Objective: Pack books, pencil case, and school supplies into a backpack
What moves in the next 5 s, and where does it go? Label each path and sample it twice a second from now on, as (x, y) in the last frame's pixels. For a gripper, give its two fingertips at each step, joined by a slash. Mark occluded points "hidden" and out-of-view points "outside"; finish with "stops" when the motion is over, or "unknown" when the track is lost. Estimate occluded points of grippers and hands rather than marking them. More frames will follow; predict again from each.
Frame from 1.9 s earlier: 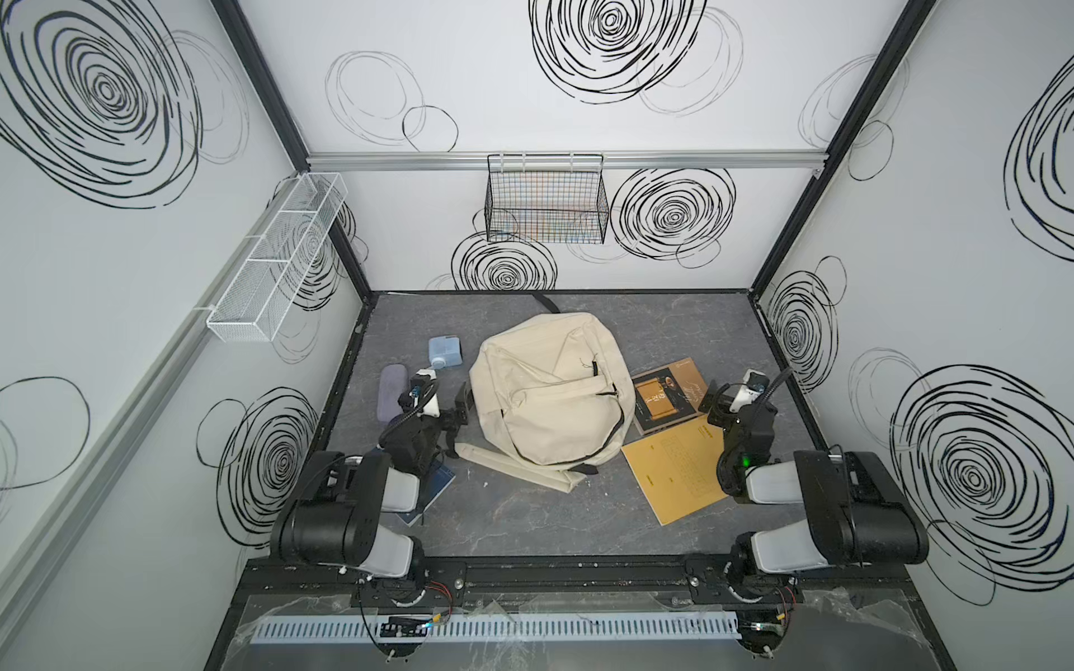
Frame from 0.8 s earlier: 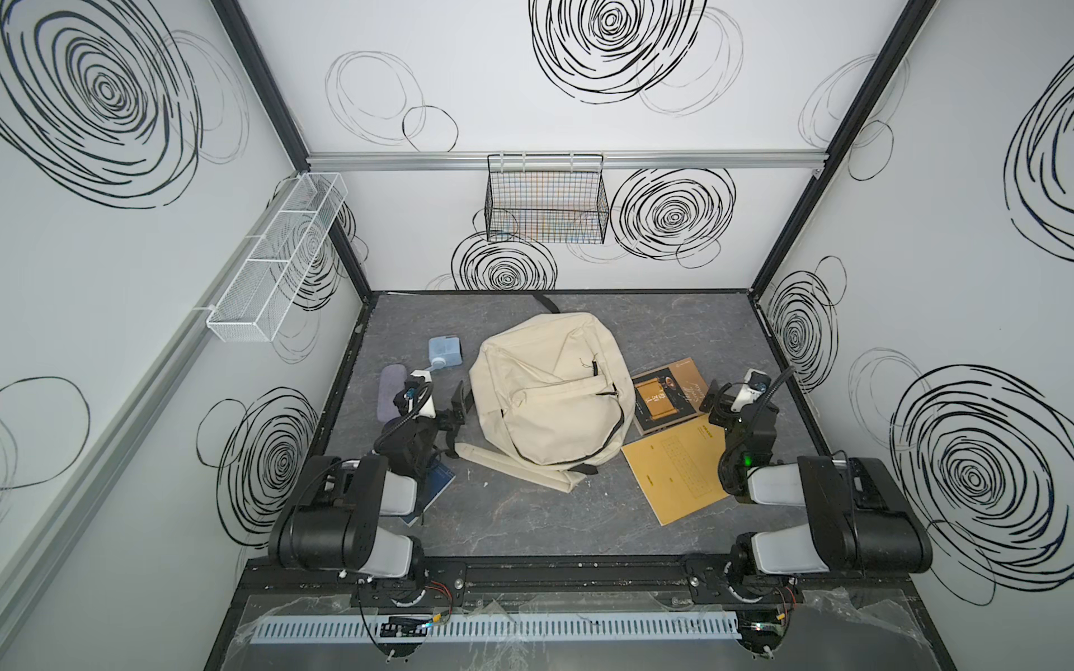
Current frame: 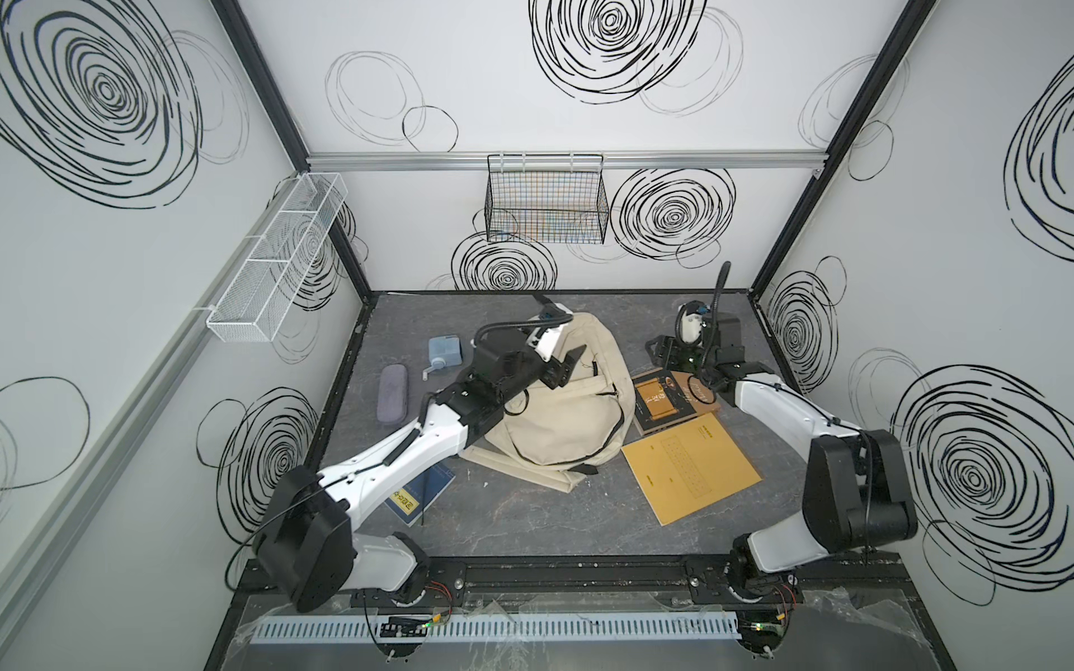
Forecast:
robot's left gripper: (556, 326)/(582, 346) (609, 385)/(619, 401) (608, 377)/(614, 394) (614, 393)/(616, 407) (614, 392)/(615, 403) (610, 397)/(611, 402) (609, 397)/(609, 397) (606, 388)/(607, 394) (616, 389)/(618, 406) stops
robot's right gripper: (648, 344)/(672, 349) (614, 355)/(629, 358) (611, 367)/(626, 371) stops

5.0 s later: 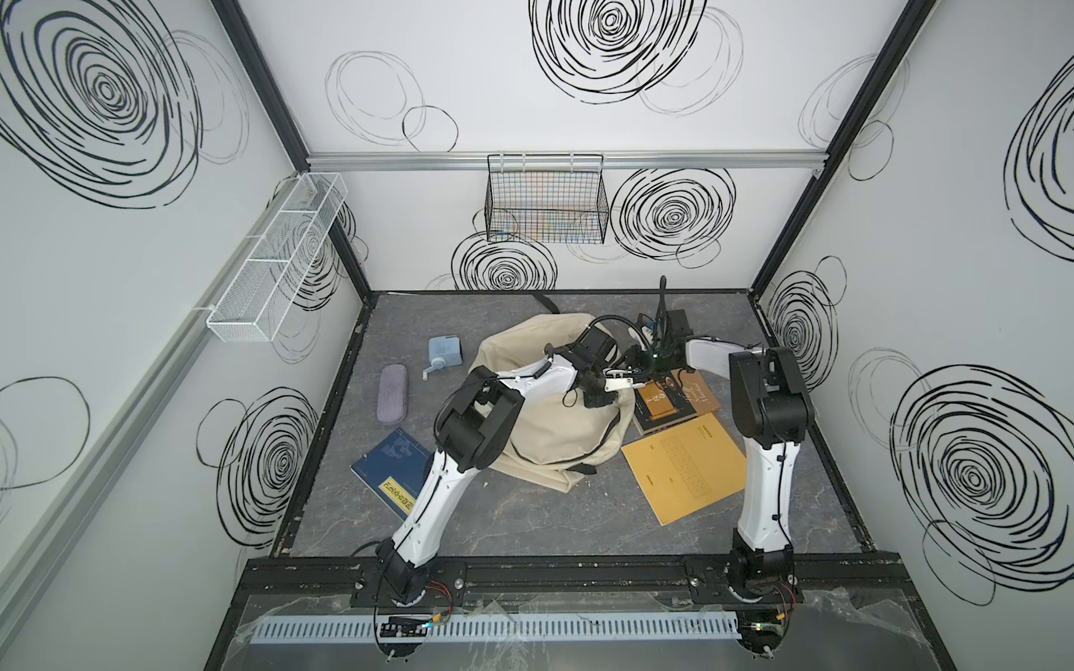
robot's right gripper: (613, 368)/(619, 371) (614, 369)/(618, 370) (617, 366)/(618, 367) (624, 351)/(628, 354) (628, 347)/(639, 354) (605, 373)/(618, 378) (604, 387)/(618, 393) (611, 394)/(617, 397) (618, 385)/(627, 390) (619, 389)/(641, 401) (616, 386)/(628, 399)

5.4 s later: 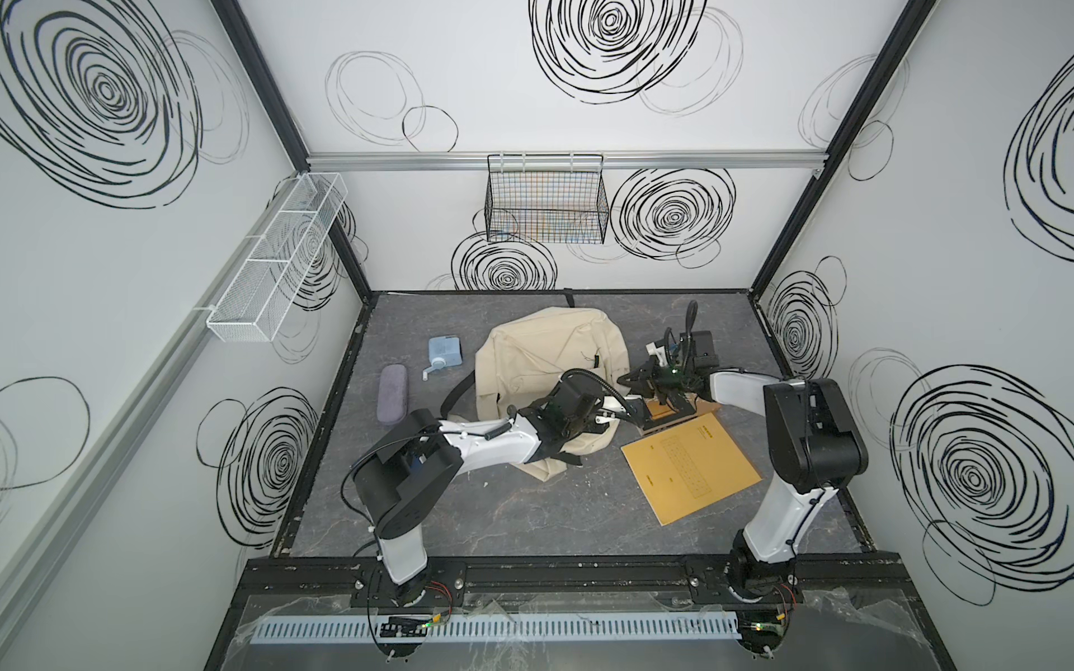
cream backpack: (550, 386) (555, 384) (562, 384) (566, 384) (565, 385) (564, 387) (564, 388) (564, 388) (564, 388) (566, 389) (572, 392)
robot's left gripper: (610, 394)/(610, 394) (609, 399)/(609, 399) (592, 405)/(592, 406) (570, 406)/(570, 406) (566, 408)/(566, 409) (569, 412)/(569, 412) (571, 413)/(571, 413) (572, 414)/(572, 414) (569, 412)/(569, 412) (540, 407)/(540, 408) (511, 396)/(511, 396)
robot's right gripper: (619, 380)/(620, 381) (627, 377)/(627, 378) (635, 375)/(635, 376) (642, 376)/(642, 377) (645, 356)/(656, 369) (606, 380)/(622, 381) (601, 413)/(613, 387) (591, 424)/(595, 404) (590, 411)/(590, 410) (600, 410)/(600, 409) (607, 414)/(608, 412)

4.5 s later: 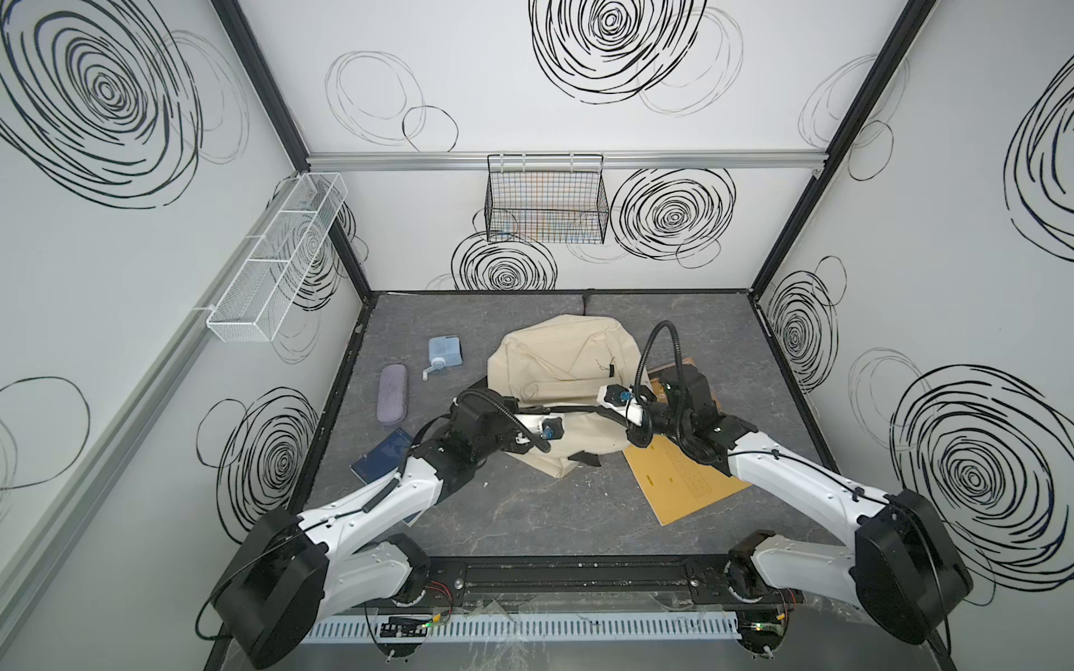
cream backpack: (566, 389) (572, 392) (574, 393) (574, 393) (574, 393) (574, 393) (576, 393) (575, 394) (561, 393) (540, 391) (542, 395)
robot's left gripper: (540, 407)/(540, 408) (511, 396)/(511, 396) (507, 393)/(507, 393) (482, 363)/(501, 392) (515, 360)/(530, 398) (566, 381)/(572, 414) (577, 377)/(577, 378) (578, 359)/(579, 360) (547, 323)/(548, 323) (562, 359)/(562, 359) (568, 369)/(569, 370)
robot's right gripper: (600, 410)/(600, 409) (607, 414)/(608, 412) (607, 417)/(608, 415) (604, 420)/(604, 418) (595, 430)/(595, 428) (600, 405)/(601, 404) (604, 411)/(616, 393) (605, 425)/(614, 416) (599, 408)/(607, 401) (603, 396)/(613, 389) (706, 365)/(727, 373)

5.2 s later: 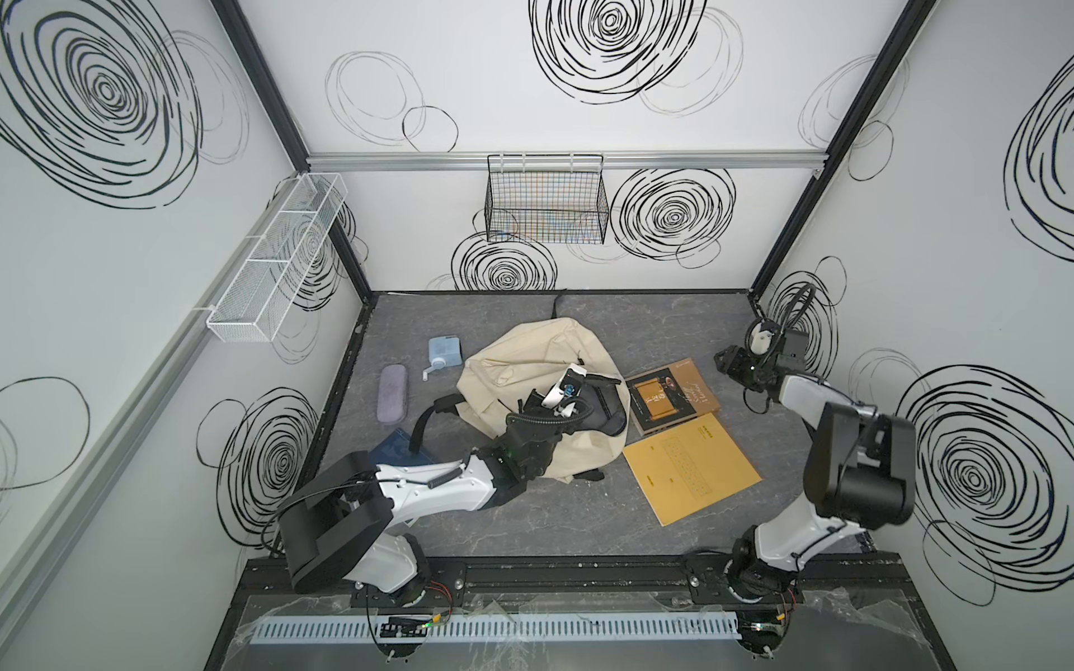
cream backpack: (542, 396) (546, 396) (547, 396) (547, 396) (547, 396) (543, 395) (536, 394) (526, 394) (517, 394) stops
orange and black book: (670, 396) (670, 396) (670, 396) (670, 396) (667, 397) (659, 400) (651, 401) (640, 405) (631, 409) stops
robot's left gripper: (571, 374)/(572, 375) (590, 386)/(591, 387) (590, 374)/(624, 393) (680, 393)/(710, 411) (658, 421)/(685, 430) (650, 421)/(674, 428) (652, 418)/(675, 424) (656, 420)/(677, 425) (646, 423)/(670, 428) (603, 432)/(641, 437) (603, 463)/(642, 464)
robot's right gripper: (715, 357)/(732, 367) (692, 370)/(708, 380) (694, 376)/(709, 389) (693, 378)/(707, 390) (692, 380)/(704, 392) (689, 388)/(698, 399) (685, 390)/(691, 399) (673, 398)/(678, 405) (670, 405)/(673, 411) stops

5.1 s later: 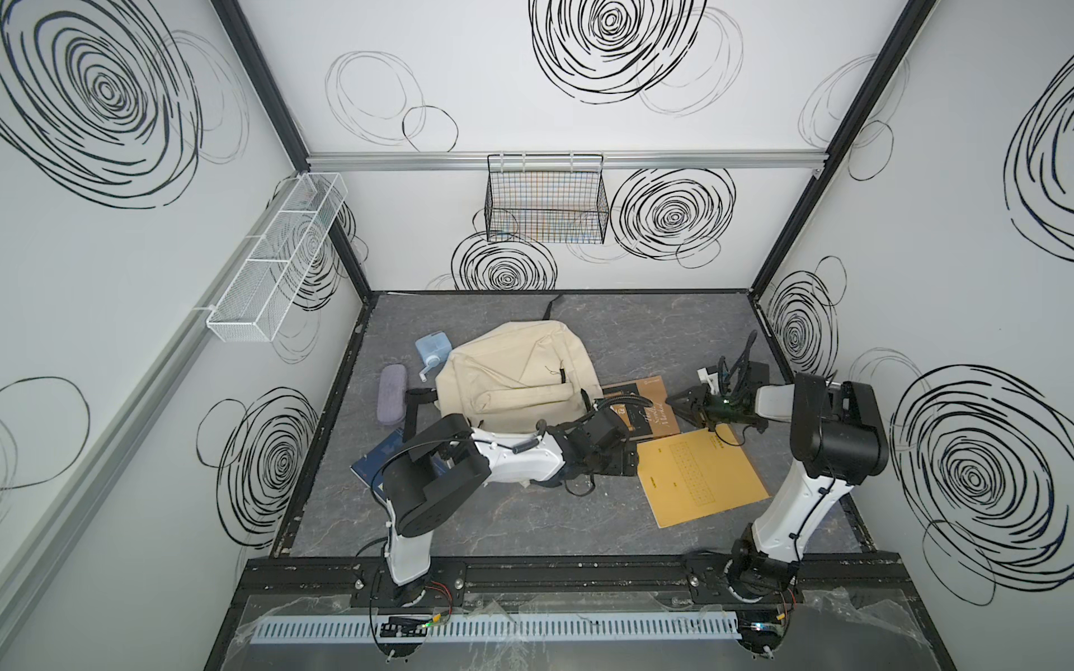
orange and black book: (631, 409) (633, 409) (634, 404) (634, 401) (634, 402) (649, 378) (646, 362) (639, 349) (630, 348) (626, 347) (621, 351)
robot's left gripper: (599, 459)/(637, 460) (587, 442)/(626, 441) (591, 436)/(630, 436) (591, 435)/(630, 436) (592, 435)/(630, 435) (605, 414)/(643, 414) (571, 384)/(600, 367) (592, 407)/(609, 377) (595, 394)/(605, 361) (591, 393)/(599, 360) (586, 371)/(589, 358)
robot's right gripper: (666, 400)/(670, 408) (665, 400)/(669, 408) (664, 398)/(671, 409) (661, 385)/(666, 395) (662, 401)/(666, 405) (685, 381)/(687, 383) (689, 359)/(690, 361) (681, 349)/(681, 351) (672, 351)/(672, 353) (667, 347)/(667, 350) (663, 354)/(663, 357)

